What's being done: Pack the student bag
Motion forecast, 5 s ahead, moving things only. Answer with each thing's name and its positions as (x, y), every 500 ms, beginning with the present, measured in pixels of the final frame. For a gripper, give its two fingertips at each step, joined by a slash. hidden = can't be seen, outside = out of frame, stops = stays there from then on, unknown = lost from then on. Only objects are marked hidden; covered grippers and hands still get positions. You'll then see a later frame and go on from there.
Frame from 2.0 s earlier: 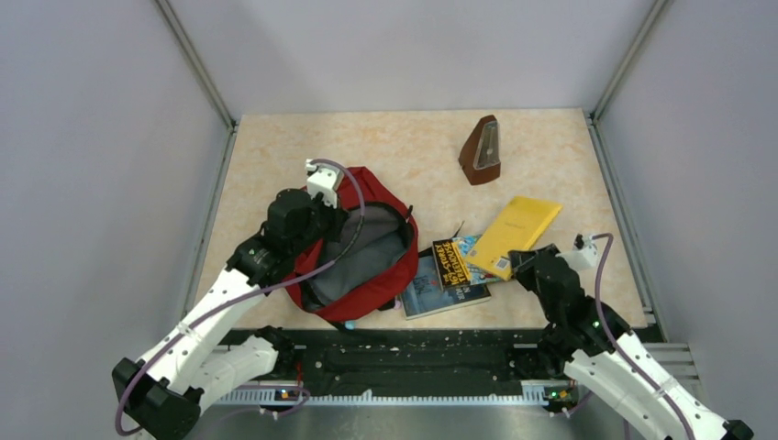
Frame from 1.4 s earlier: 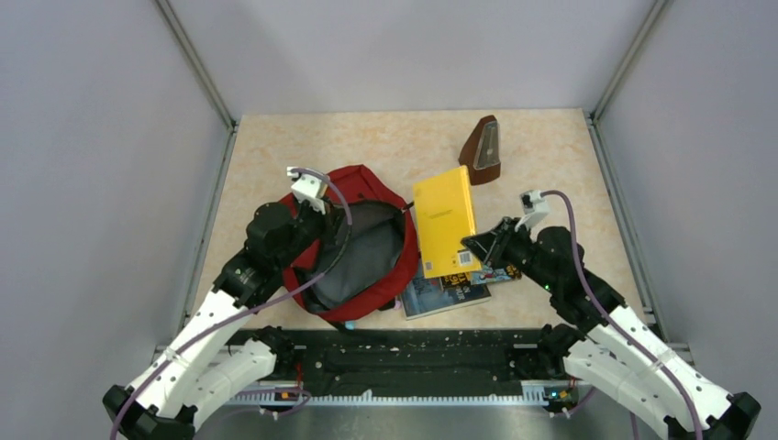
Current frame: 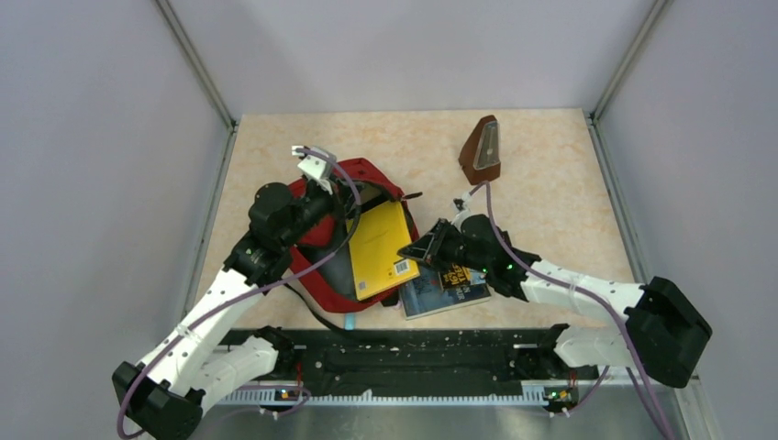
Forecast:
yellow book: (382, 249) (369, 226) (363, 216) (359, 216) stops
colourful Treehouse book: (477, 260) (477, 260) (477, 260) (477, 260) (477, 260) (477, 260) (477, 260) (473, 258) (471, 256) (470, 251) (476, 230)
robot's right gripper: (401, 252)/(402, 253) (380, 219)/(381, 221) (364, 204)/(376, 214) (384, 205)/(400, 214) (432, 217)/(461, 219) (493, 239)/(524, 250) (500, 264)/(521, 284) (499, 255)/(507, 277) (495, 254)/(503, 277) (491, 244)/(498, 263) (489, 238)/(490, 239)

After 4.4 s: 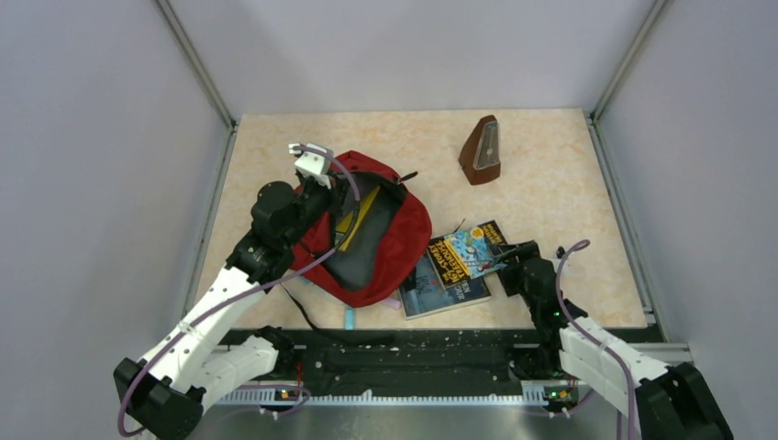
colourful Treehouse book: (469, 254) (475, 233) (481, 211) (458, 217) (407, 244) (381, 255) (378, 248) (367, 230) (351, 215) stops
robot's right gripper: (491, 245)/(498, 266) (489, 241)/(491, 245) (501, 212)/(502, 213) (492, 198)/(493, 198) (433, 223)/(433, 223) (408, 239)/(409, 239) (400, 222)/(401, 223) (381, 194)/(382, 195) (363, 205)/(364, 206) (347, 199)/(367, 208) (380, 225)/(405, 229)

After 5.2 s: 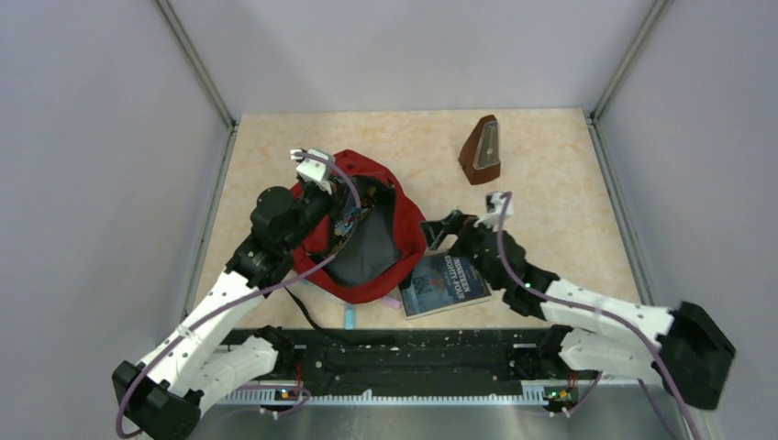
dark blue Nineteen Eighty-Four book: (441, 283) (441, 283) (440, 283) (436, 282) (431, 280) (450, 259) (471, 235) (437, 238) (426, 244) (417, 233) (420, 229)
robot's left gripper: (355, 177)/(355, 177) (355, 177)/(355, 177) (356, 178)/(356, 178) (356, 178)/(356, 178) (356, 178)/(356, 178) (353, 176)/(359, 179) (377, 184)/(399, 211) (406, 206)/(416, 239) (422, 245)/(422, 249) (410, 232)/(411, 237) (415, 237)/(415, 243)
robot's right gripper: (424, 222)/(451, 224) (474, 264)/(504, 273) (469, 284)/(488, 292) (467, 279)/(482, 289) (466, 283)/(473, 290) (471, 280)/(471, 281) (486, 235)/(487, 235) (465, 242)/(465, 242) (464, 239)/(464, 238) (453, 230)/(472, 205) (425, 252)/(431, 226)

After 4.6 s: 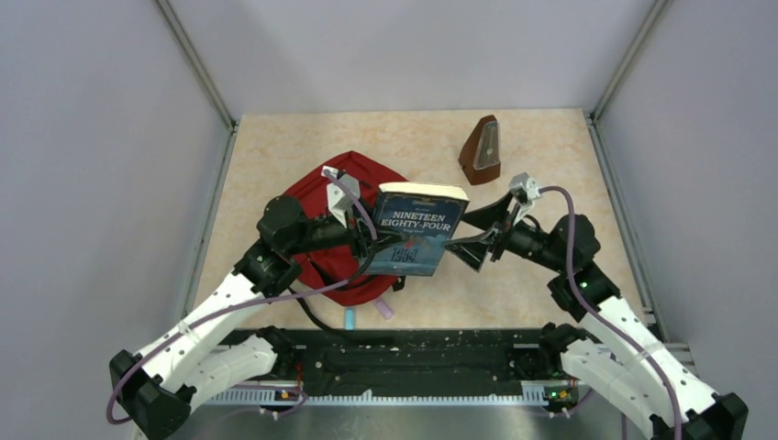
dark blue Nineteen Eighty-Four book: (415, 228) (423, 229) (441, 228) (496, 221) (499, 223) (478, 228) (441, 236) (401, 255) (378, 260) (379, 237) hidden
robot's left gripper: (408, 229)/(409, 235) (415, 238)/(416, 244) (395, 196)/(410, 220) (402, 218)/(422, 243) (385, 220)/(404, 247) (382, 220)/(382, 220) (367, 183)/(367, 183) (366, 176)/(366, 176) (368, 183)/(368, 183) (375, 188)/(375, 188) (374, 188)/(374, 188)
robot's right gripper: (445, 240)/(460, 216) (422, 251)/(424, 233) (442, 226)/(445, 224) (501, 228)/(505, 229) (501, 230)/(504, 231) (483, 238)/(486, 239) (445, 238)/(447, 240) (397, 264)/(399, 265) (375, 265)/(378, 265) (371, 227)/(374, 228) (342, 216)/(352, 218)

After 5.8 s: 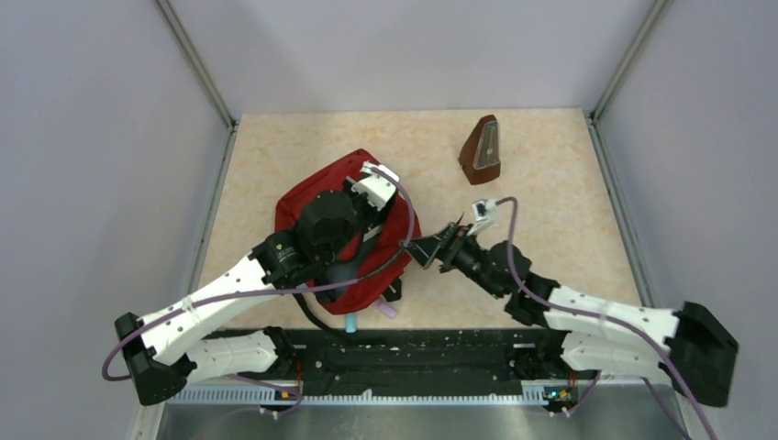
robot's left gripper: (375, 190)/(375, 190) (393, 205)/(414, 234) (303, 195)/(335, 197) (239, 217)/(273, 205) (214, 224)/(246, 206) (216, 224)/(248, 207) (215, 224)/(247, 206) (215, 224)/(248, 206) (215, 224)/(248, 206) (225, 223)/(256, 206) (274, 248)/(294, 231)
robot's right gripper: (403, 240)/(420, 239) (461, 235)/(489, 232) (402, 227)/(428, 215) (311, 248)/(324, 237) (297, 253)/(307, 245) (298, 260)/(312, 247) (292, 259)/(304, 248) (299, 263)/(310, 254) (299, 252)/(305, 248) (310, 245)/(310, 245) (318, 244)/(318, 244)

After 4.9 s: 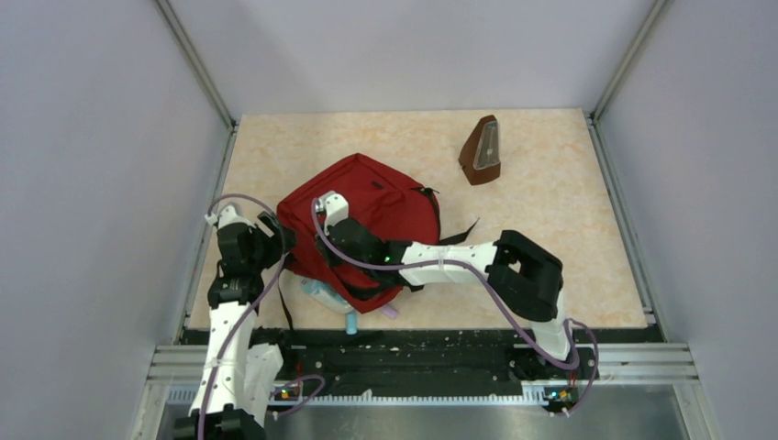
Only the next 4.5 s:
robot's left gripper: (271, 247)/(292, 230) (287, 247)/(304, 231) (298, 242)/(308, 234) (300, 236)/(300, 236) (294, 224)/(294, 224) (267, 216)/(289, 200) (291, 260)/(310, 245) (321, 268)/(333, 259) (320, 253)/(320, 253) (303, 242)/(304, 242)
robot's right gripper: (318, 243)/(318, 243) (317, 245)/(317, 245) (315, 255)/(315, 255) (324, 269)/(324, 269) (350, 287)/(350, 287) (364, 285)/(364, 285) (368, 283)/(368, 283) (365, 281)/(365, 281) (384, 272)/(384, 272) (404, 254)/(404, 254)

